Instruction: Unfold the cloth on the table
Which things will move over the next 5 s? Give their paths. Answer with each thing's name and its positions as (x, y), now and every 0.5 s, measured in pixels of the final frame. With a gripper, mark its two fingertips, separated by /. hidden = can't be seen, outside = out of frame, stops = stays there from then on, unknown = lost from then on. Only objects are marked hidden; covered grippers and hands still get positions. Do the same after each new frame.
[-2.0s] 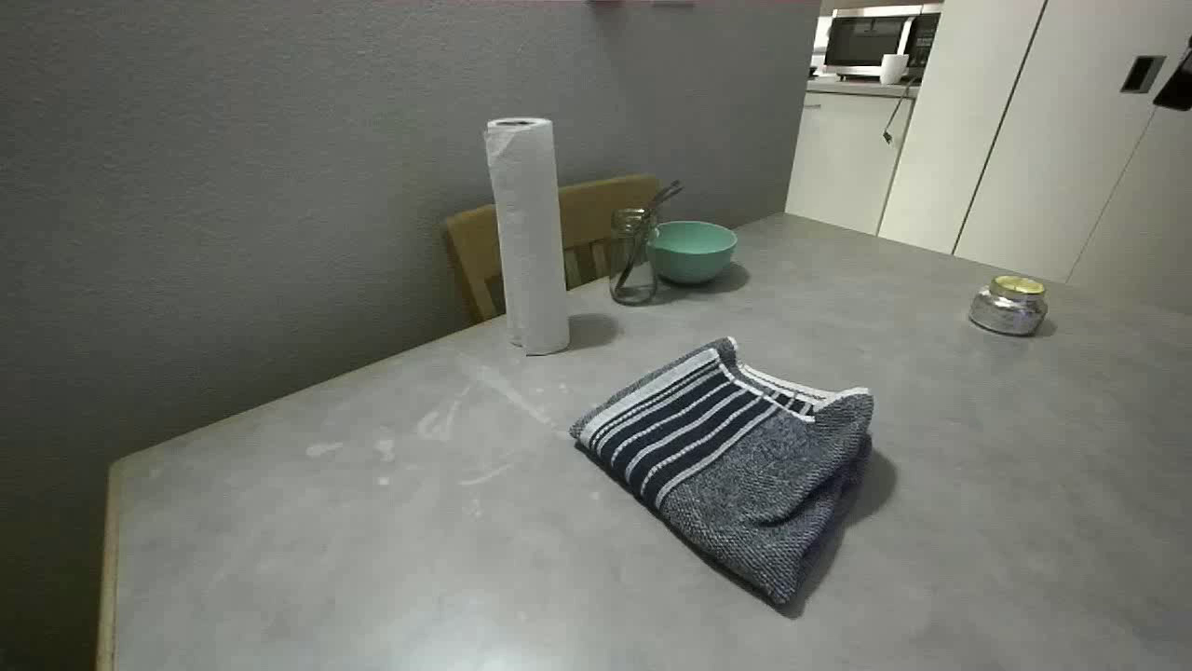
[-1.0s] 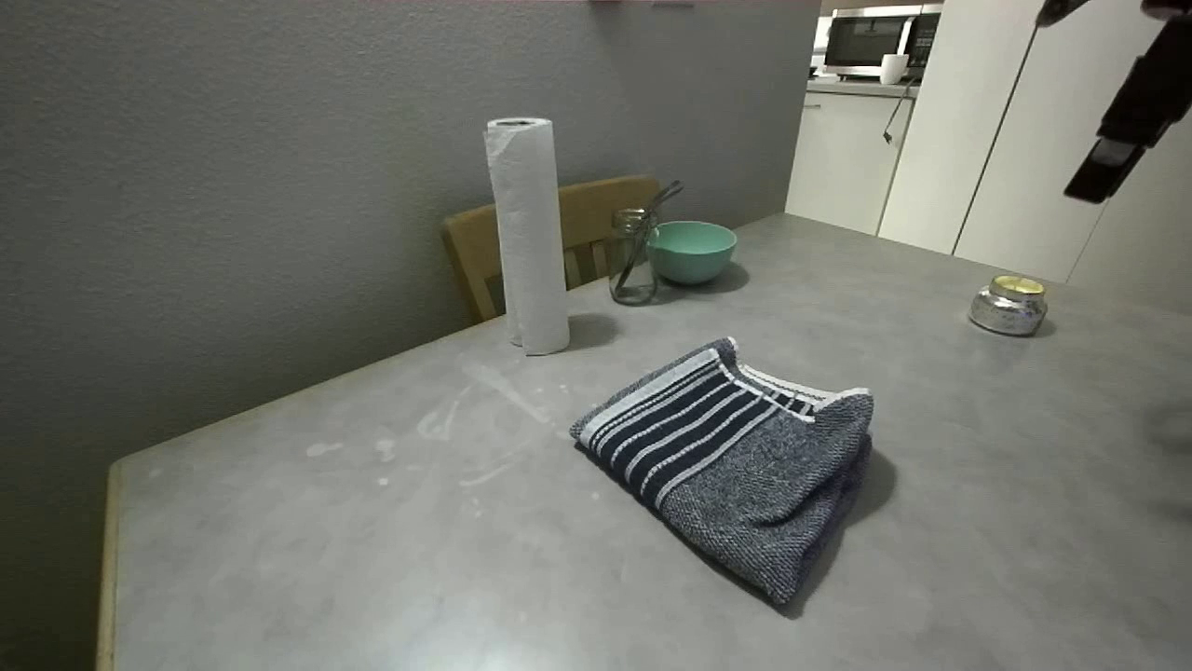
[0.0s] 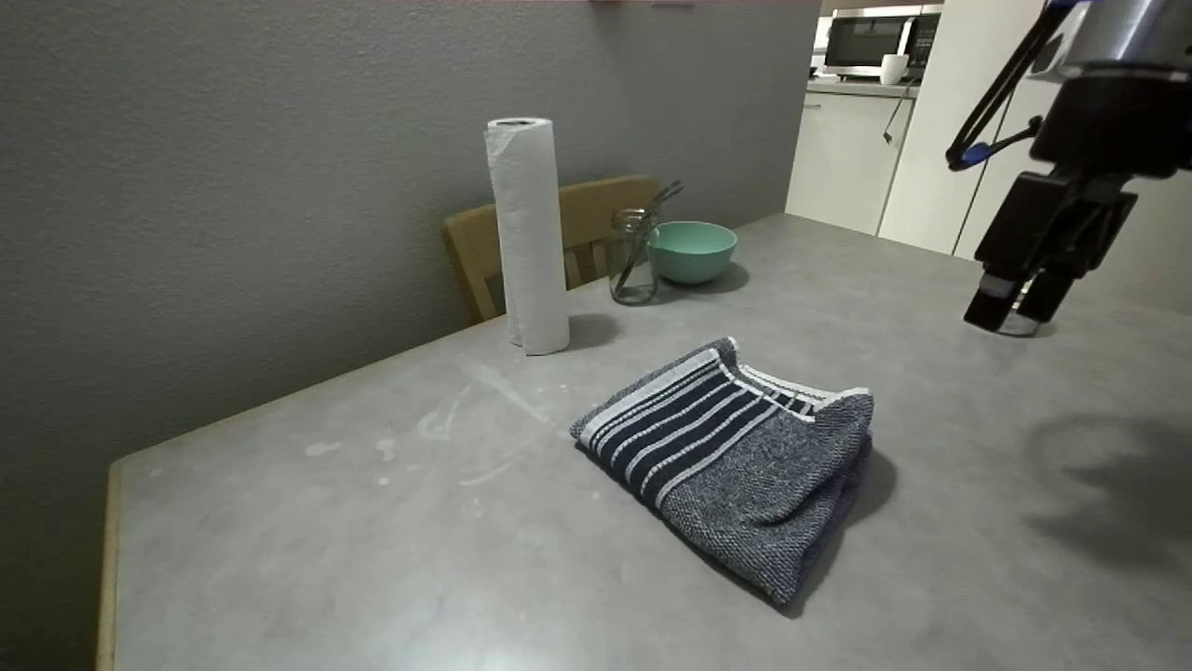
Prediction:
gripper: (1025, 316)/(981, 325) (946, 391)/(893, 403) (929, 395)/(877, 409) (921, 388)/(873, 396) (899, 399)/(859, 405) (900, 409)/(854, 413) (877, 444)/(818, 446) (870, 447)/(811, 450) (893, 452)/(828, 465) (886, 411)/(824, 429) (866, 368)/(811, 377)

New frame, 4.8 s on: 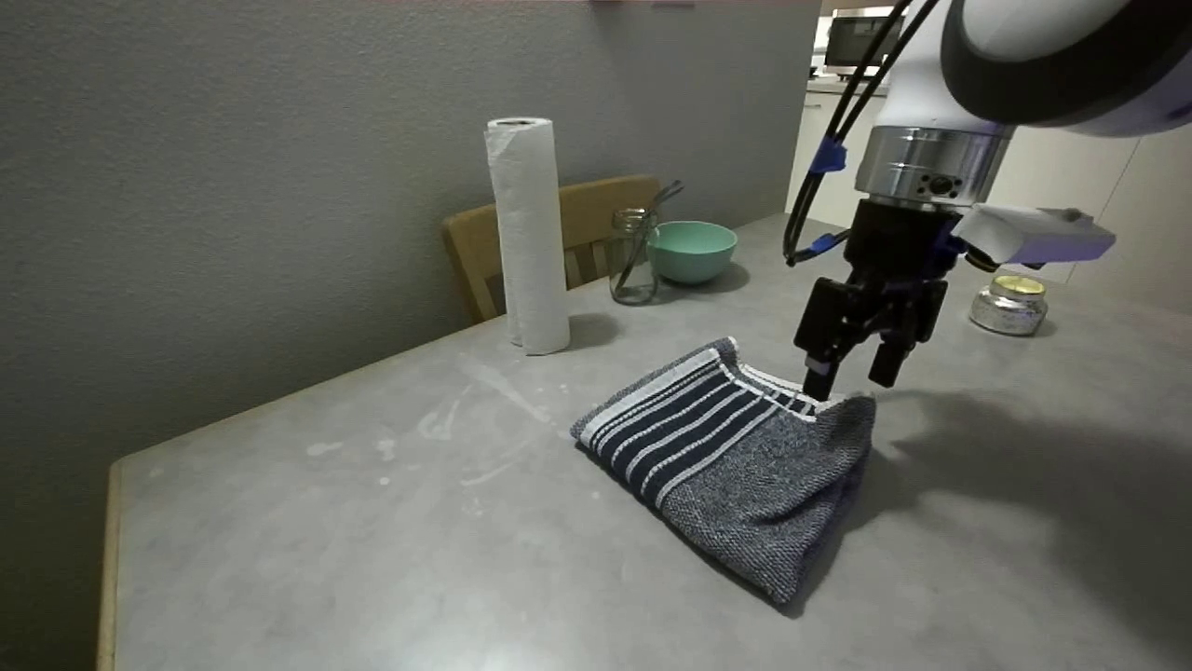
gripper: (874, 381)/(816, 395) (843, 358)/(791, 360) (799, 392)/(748, 394) (797, 399)/(747, 403) (801, 378)/(754, 384) (806, 394)/(757, 392) (796, 408)/(746, 406) (793, 409)/(746, 407) (777, 416)/(757, 415) (769, 417)/(762, 417) (782, 394)/(775, 394)

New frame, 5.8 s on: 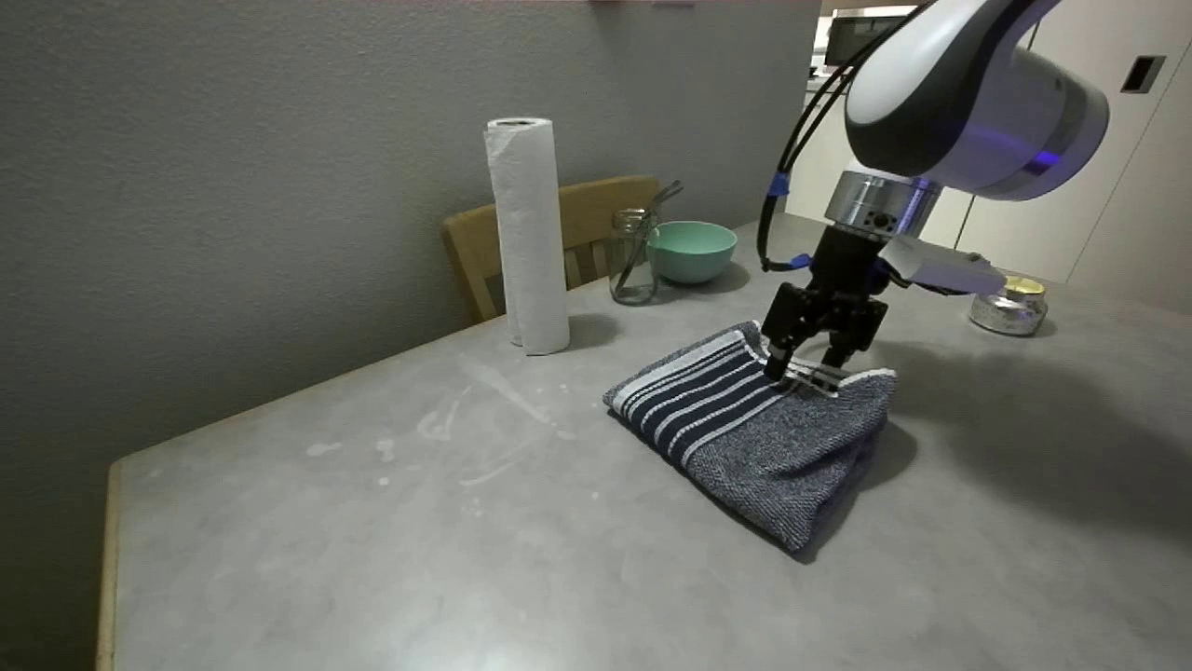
blue and white striped cloth: (758, 427) (758, 427) (758, 427) (758, 427) (758, 426) (758, 422) (755, 410) (746, 423) (723, 449) (687, 470) (665, 492)
gripper: (821, 379)/(775, 379) (828, 370)/(776, 372) (830, 366)/(779, 367) (820, 376)/(789, 378) (805, 381)/(803, 381) (801, 356)/(800, 356) (781, 316)/(779, 316) (722, 380)/(720, 380) (642, 447)/(640, 448) (551, 500)/(548, 501) (497, 540)/(495, 541)

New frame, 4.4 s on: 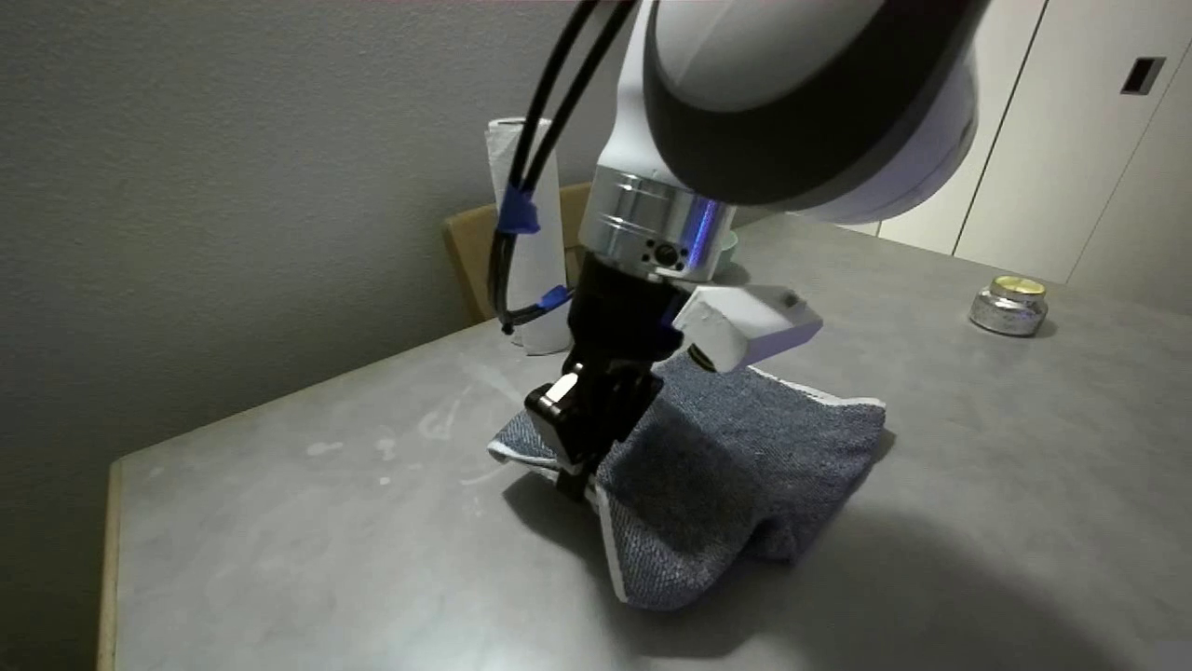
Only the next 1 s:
blue and white striped cloth: (691, 466) (670, 487) (648, 509)
gripper: (570, 489)/(568, 490) (502, 534)/(500, 535) (517, 526)/(483, 546)

